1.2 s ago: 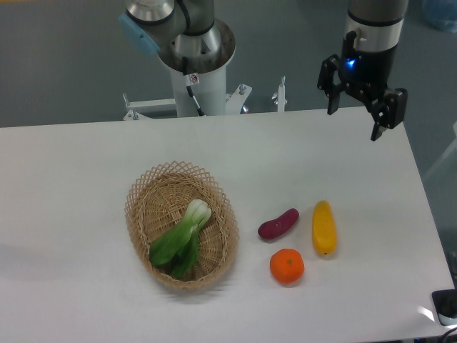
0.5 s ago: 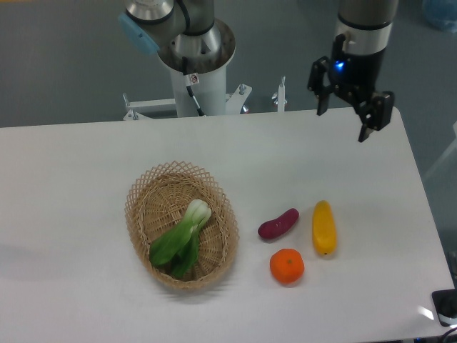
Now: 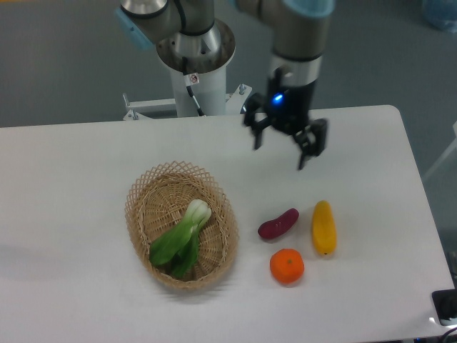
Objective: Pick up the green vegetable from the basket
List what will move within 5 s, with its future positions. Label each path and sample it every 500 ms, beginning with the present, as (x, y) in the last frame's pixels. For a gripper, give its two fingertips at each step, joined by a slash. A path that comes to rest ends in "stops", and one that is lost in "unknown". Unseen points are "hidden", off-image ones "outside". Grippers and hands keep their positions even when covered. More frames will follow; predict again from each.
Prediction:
green bok choy: (181, 239) (181, 239) (181, 239) (181, 239) (181, 239) (181, 239) (184, 240) (197, 241) (227, 237) (274, 222) (336, 187)
gripper: (303, 164)/(262, 147) (225, 204)/(187, 185) (206, 230)/(170, 215) (204, 238)/(169, 224) (200, 240)/(166, 226) (194, 239)/(176, 232) (194, 242)/(179, 236) (201, 242)/(187, 237) (234, 233)/(219, 228) (281, 222)/(265, 217) (348, 187)/(331, 181)

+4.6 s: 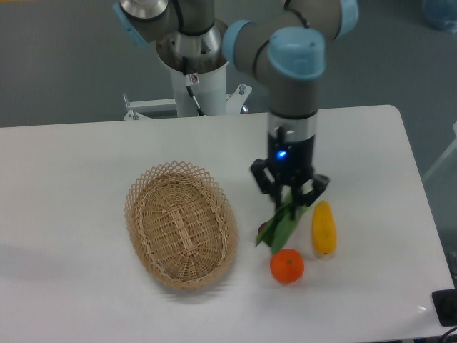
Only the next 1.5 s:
green bok choy: (286, 218) (351, 178) (373, 152) (371, 152)
gripper: (295, 217)/(279, 211) (360, 178)/(343, 172) (385, 148)/(369, 141) (382, 150)/(366, 143)

